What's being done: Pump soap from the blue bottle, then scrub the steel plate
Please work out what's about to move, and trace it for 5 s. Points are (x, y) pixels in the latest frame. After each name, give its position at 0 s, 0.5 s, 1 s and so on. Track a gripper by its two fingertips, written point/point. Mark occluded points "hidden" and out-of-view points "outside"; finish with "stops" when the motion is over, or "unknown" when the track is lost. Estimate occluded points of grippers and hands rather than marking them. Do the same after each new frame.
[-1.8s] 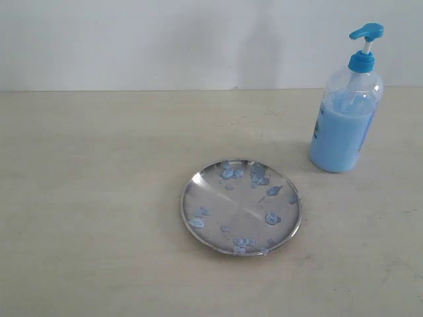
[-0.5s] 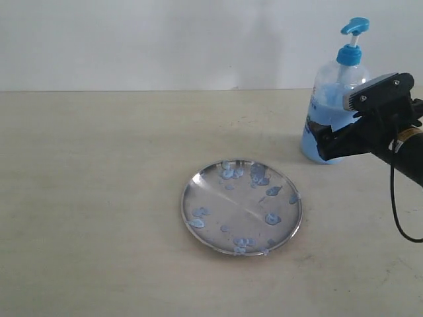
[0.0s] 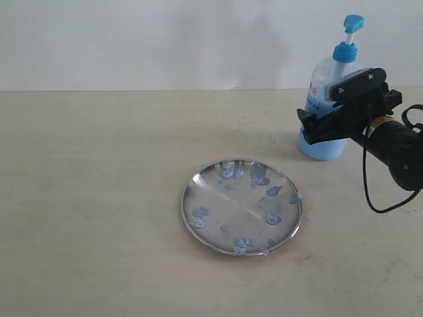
blue soap pump bottle: (331, 100) (327, 97) (325, 96) (320, 105) (313, 113) (305, 114) (305, 114) (307, 113) (305, 114) stops
robot's left gripper: outside outside outside outside outside outside (131, 68)/(133, 69) (256, 52)/(258, 54) (351, 26)/(353, 29) (333, 22)/(335, 24) (308, 25)/(310, 27)
robot's right gripper: (300, 110)/(348, 86) (300, 100)/(338, 83) (297, 106)/(334, 88) (289, 125)/(322, 101) (284, 127)/(316, 106) (280, 135)/(307, 106) (281, 138)/(308, 109) (282, 139)/(310, 111) (282, 140)/(310, 113) (283, 143)/(309, 113) (283, 144)/(309, 114)

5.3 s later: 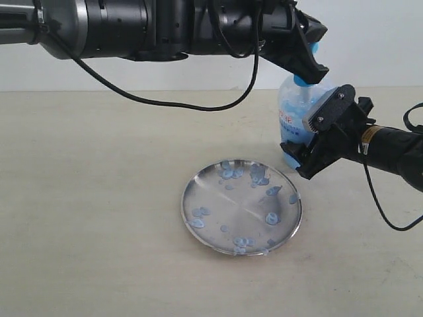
blue soap pump bottle: (305, 117) (304, 118) (305, 117) (306, 116) (306, 116) (306, 116) (308, 116) (310, 117) (310, 117) (313, 115) (316, 113)
robot's left gripper: (320, 27)/(323, 29) (319, 33)/(321, 35) (317, 66)/(319, 68) (298, 98)/(300, 100) (324, 30)/(326, 33) (313, 26)/(315, 28) (312, 48)/(314, 50) (315, 46)/(317, 48) (316, 53)/(319, 55) (311, 24)/(313, 26) (277, 10)/(280, 12)
robot's right gripper: (284, 145)/(309, 115) (284, 145)/(309, 115) (285, 145)/(312, 116) (284, 146)/(310, 116) (284, 146)/(310, 117) (284, 146)/(310, 117) (284, 147)/(310, 117) (285, 146)/(311, 118) (285, 146)/(312, 118) (285, 141)/(315, 118) (288, 136)/(321, 120)

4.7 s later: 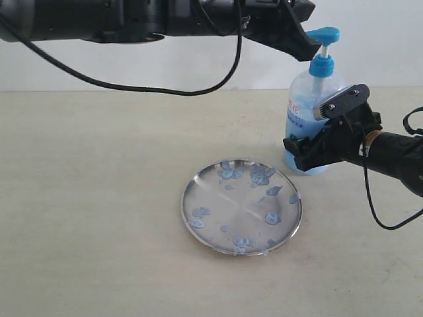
robot's left gripper: (310, 4)/(312, 6) (229, 13)/(232, 16) (73, 57)/(76, 59) outside outside (119, 98)/(122, 99) (299, 219)/(301, 219) (177, 187)/(179, 189) (214, 214)/(215, 216) (265, 201)/(266, 203) (231, 206)/(232, 208)
robot's right gripper: (286, 139)/(317, 119) (285, 136)/(325, 115) (291, 98)/(341, 81) outside outside (415, 275)/(416, 276) stops

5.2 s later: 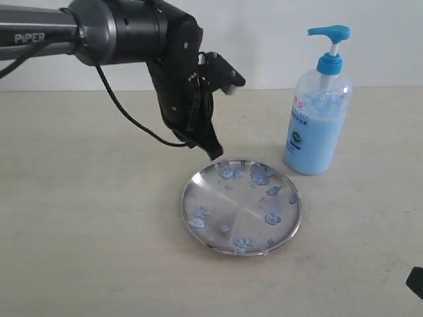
robot's left gripper: (196, 146)/(197, 148) (236, 114)/(238, 116) (82, 82)/(85, 84) outside outside outside outside outside stops
robot's right gripper: (414, 276)/(415, 277) (414, 276)/(415, 277) (414, 276)/(415, 277) (414, 276)/(415, 277) (414, 276)/(415, 277) (414, 276)/(415, 277) (414, 276)/(415, 277) (415, 274)/(416, 274) outside outside outside

